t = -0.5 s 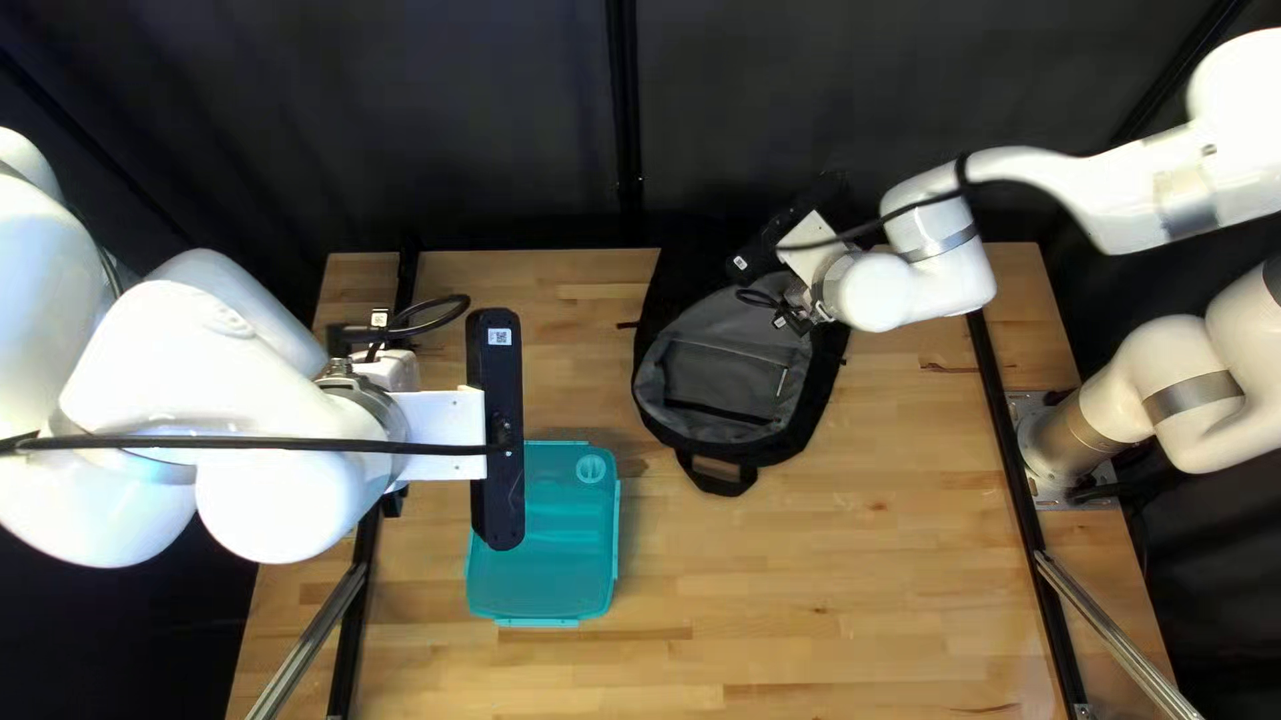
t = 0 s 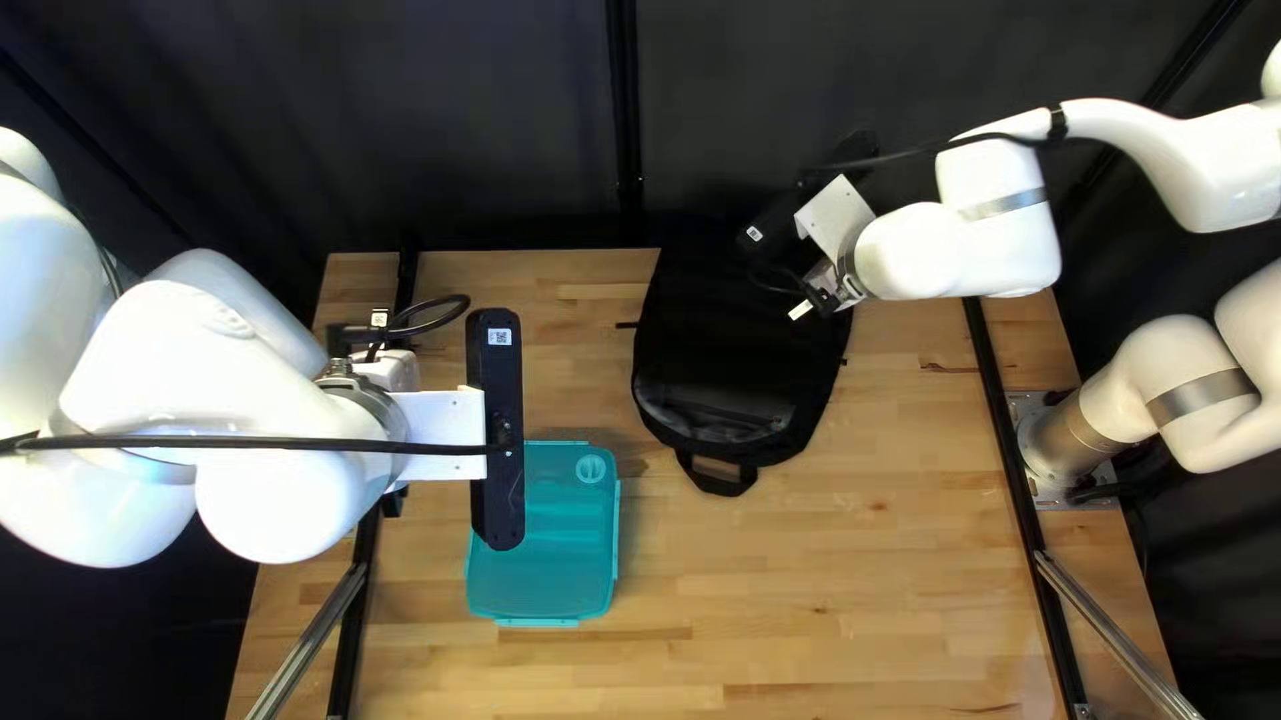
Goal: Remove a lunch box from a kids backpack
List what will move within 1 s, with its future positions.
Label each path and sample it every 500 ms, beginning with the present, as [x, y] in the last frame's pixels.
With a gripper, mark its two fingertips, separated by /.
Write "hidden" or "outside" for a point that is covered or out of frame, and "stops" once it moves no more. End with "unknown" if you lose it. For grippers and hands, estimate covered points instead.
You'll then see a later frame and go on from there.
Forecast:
robot's right gripper: [799, 297]/[853, 249] [813, 257]/[867, 206] [876, 181]/[938, 132]

